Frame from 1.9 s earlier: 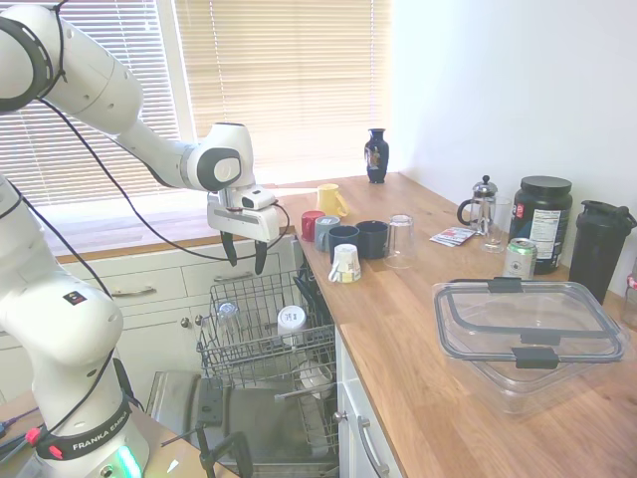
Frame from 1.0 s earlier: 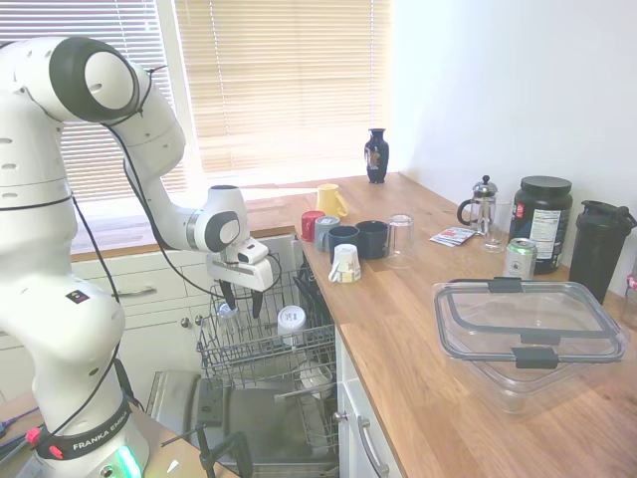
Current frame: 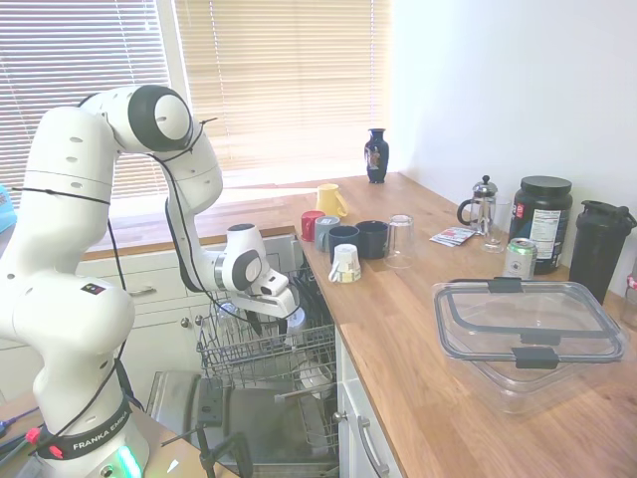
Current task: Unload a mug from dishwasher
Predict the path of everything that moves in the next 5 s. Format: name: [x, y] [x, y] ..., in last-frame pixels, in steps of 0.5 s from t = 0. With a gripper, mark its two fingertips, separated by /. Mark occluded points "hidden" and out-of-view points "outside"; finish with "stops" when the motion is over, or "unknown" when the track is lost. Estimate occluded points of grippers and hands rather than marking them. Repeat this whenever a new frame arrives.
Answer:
white mug: [292, 325] [292, 325] [292, 325] [294, 325] [297, 324] [303, 322] [304, 321] [294, 309] [284, 298] [275, 284] [277, 270]
gripper: [283, 338]/[261, 332] [296, 340]/[274, 335] [299, 340]/[277, 335] [303, 343]/[280, 338] [304, 341]/[282, 337] [299, 336]/[287, 333] [294, 335]/[291, 334] [292, 329]/[289, 328] [275, 309]/[273, 309] [265, 299]/[263, 299] [268, 287]/[265, 287]

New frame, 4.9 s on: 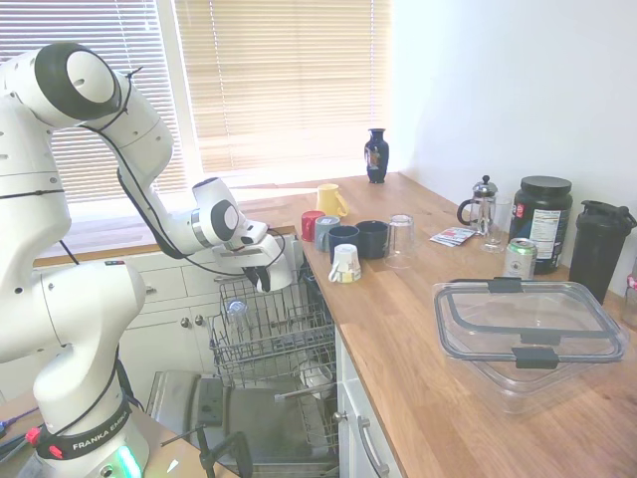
white mug: [275, 272] [285, 264] [293, 255] [296, 246] [299, 255] [312, 268] [323, 280] [341, 280] [362, 277] stops
gripper: [266, 288]/[263, 288] [274, 281]/[271, 281] [282, 279]/[280, 279] [283, 263]/[281, 262] [281, 273]/[278, 272] [295, 284]/[293, 283] [303, 300]/[301, 298] [324, 291]/[322, 290] [347, 290]/[344, 289] [348, 289]/[345, 288] [353, 289]/[343, 284]

